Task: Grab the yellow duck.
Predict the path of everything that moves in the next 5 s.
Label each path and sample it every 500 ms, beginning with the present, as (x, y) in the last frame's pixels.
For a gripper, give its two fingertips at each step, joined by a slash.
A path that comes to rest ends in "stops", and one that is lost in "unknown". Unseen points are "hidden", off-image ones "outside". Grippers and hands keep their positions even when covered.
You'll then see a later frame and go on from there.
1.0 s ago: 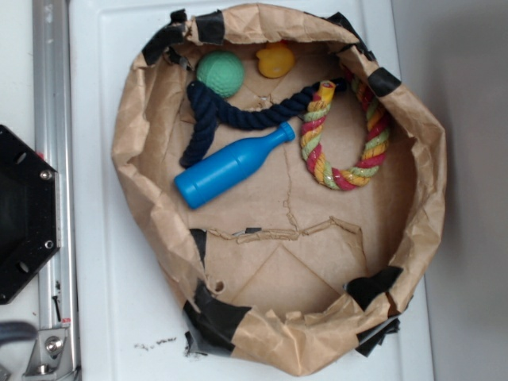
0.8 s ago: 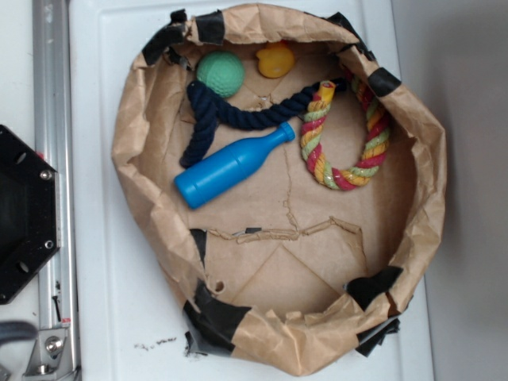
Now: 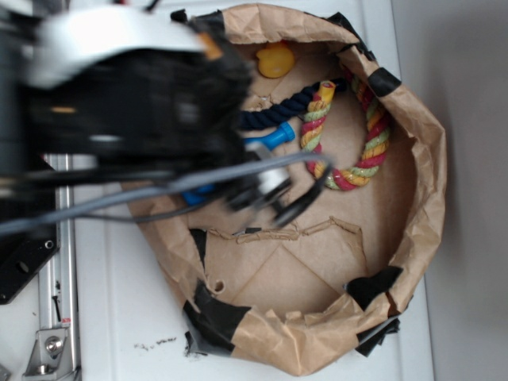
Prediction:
brown paper bag bin: (279, 189) (279, 189) (279, 189) (281, 186) (283, 184) (284, 182) (284, 182) (284, 180) (287, 183) stops
robot's right gripper: (208, 94)/(268, 178) (239, 86)/(305, 159) (259, 90)/(321, 144) (279, 75)/(338, 123) (276, 47)/(331, 97) (254, 64)/(311, 108) (243, 35)/(302, 73) (229, 29)/(289, 66) (207, 28)/(276, 60) (201, 32)/(272, 54) (210, 26)/(280, 43)

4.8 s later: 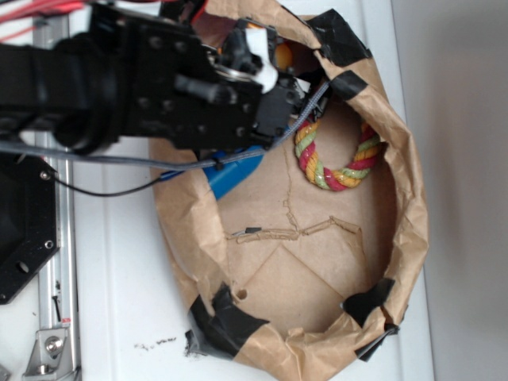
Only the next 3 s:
brown paper bag bin: (288, 183) (288, 181) (288, 178) (286, 176) (283, 175) (284, 176) (279, 187)
robot's right gripper: (203, 30)/(274, 47) (219, 20)/(288, 37) (219, 7)/(288, 25) outside/(283, 14) (228, 3)/(275, 16) (232, 6)/(276, 27) (314, 62)/(344, 111)

